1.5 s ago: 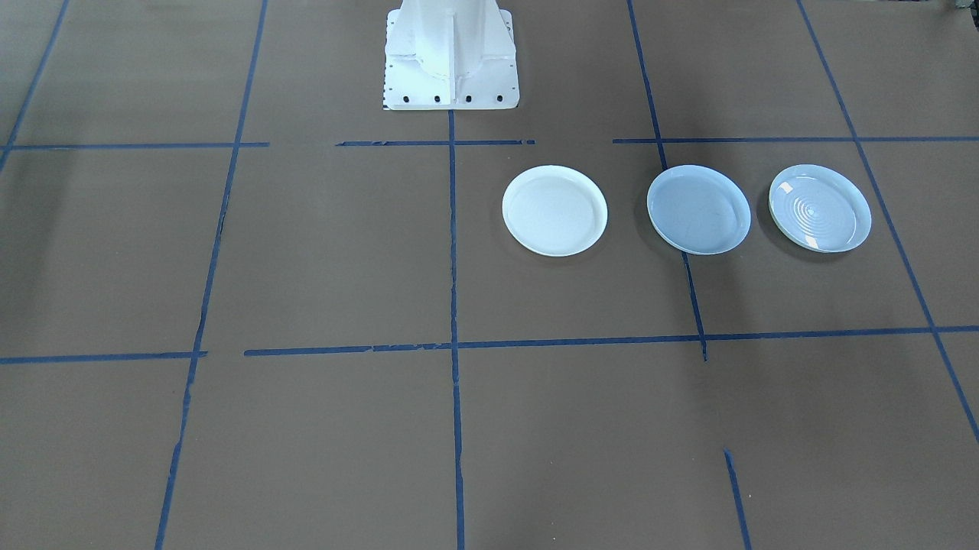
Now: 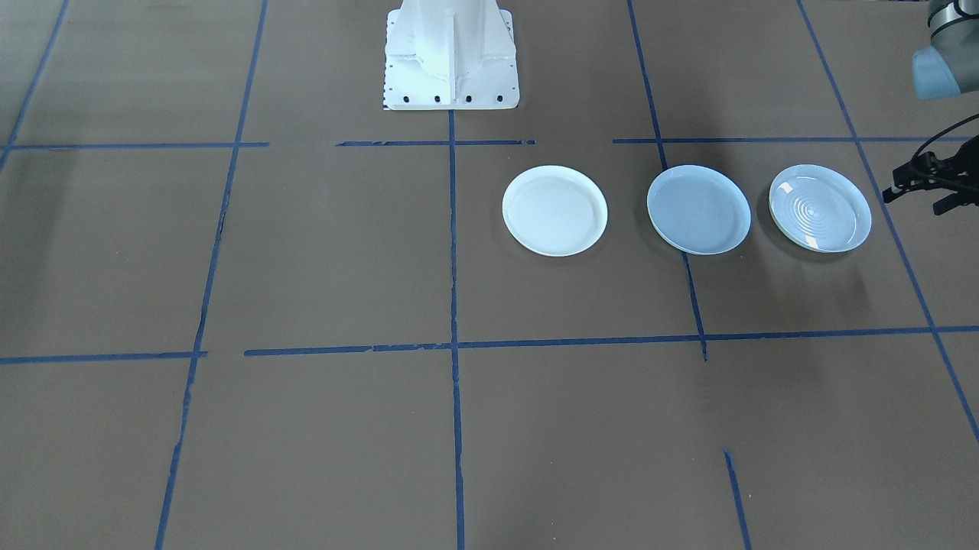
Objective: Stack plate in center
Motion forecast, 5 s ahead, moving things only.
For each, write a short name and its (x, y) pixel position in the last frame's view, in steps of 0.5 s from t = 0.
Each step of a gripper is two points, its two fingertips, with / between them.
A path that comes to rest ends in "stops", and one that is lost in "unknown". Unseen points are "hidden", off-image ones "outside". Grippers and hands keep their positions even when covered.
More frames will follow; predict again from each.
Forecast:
light blue plate: (820, 208) (819, 208) (819, 208) (817, 207) (814, 204) (811, 201) (792, 204) (744, 216) (727, 213) (709, 209) (700, 208)
black robot gripper: (883, 196)/(887, 202) (874, 202)/(877, 207) (865, 208)/(867, 213) (858, 211)/(859, 216) (856, 206)/(857, 211) (853, 201)/(855, 206) (835, 200)/(837, 206) (789, 207)/(790, 212) (771, 202)/(774, 209) (753, 198)/(758, 206) (722, 192)/(727, 201)

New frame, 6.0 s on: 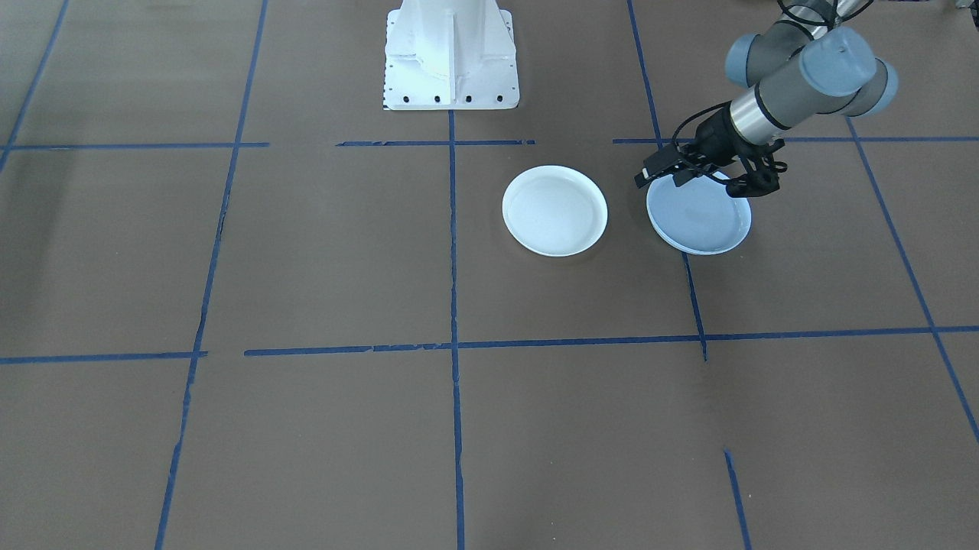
white plate: (554, 211) (554, 211) (554, 211) (554, 211) (554, 211) (554, 206) (558, 198) (625, 193) (687, 189) (712, 196) (704, 202)
black robot gripper: (635, 179)/(641, 188) (599, 186)/(605, 195) (584, 188)/(591, 197) (585, 189)/(591, 197) (588, 190)/(592, 196) (592, 187)/(595, 192) (599, 182)/(602, 188) (669, 182)/(671, 188) (733, 183)/(735, 189) (757, 190)/(759, 196) (752, 191)/(756, 200)

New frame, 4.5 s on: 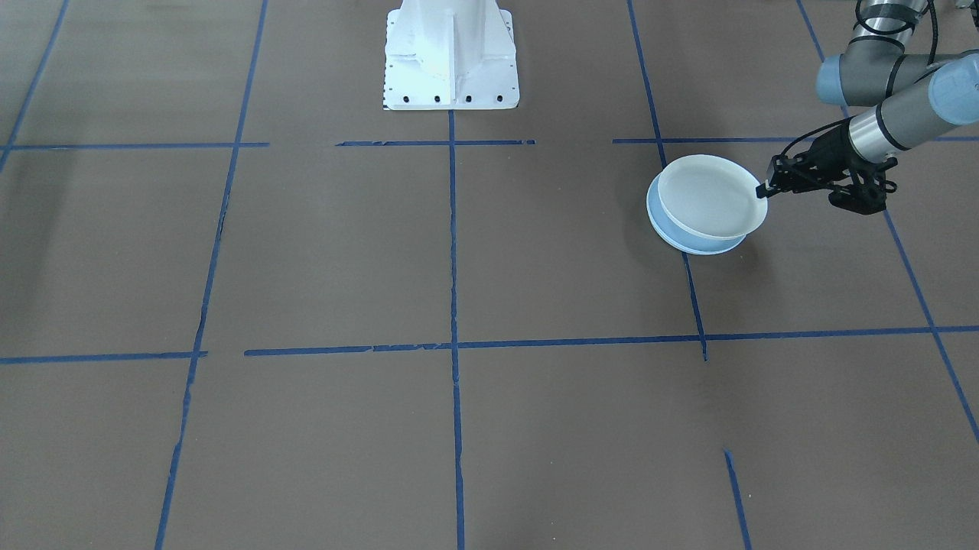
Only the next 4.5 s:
black robot gripper: (757, 189)/(759, 196) (752, 191)/(756, 200) (767, 194)/(771, 204) (813, 197)/(818, 206) (859, 201)/(864, 209) outside outside outside outside outside

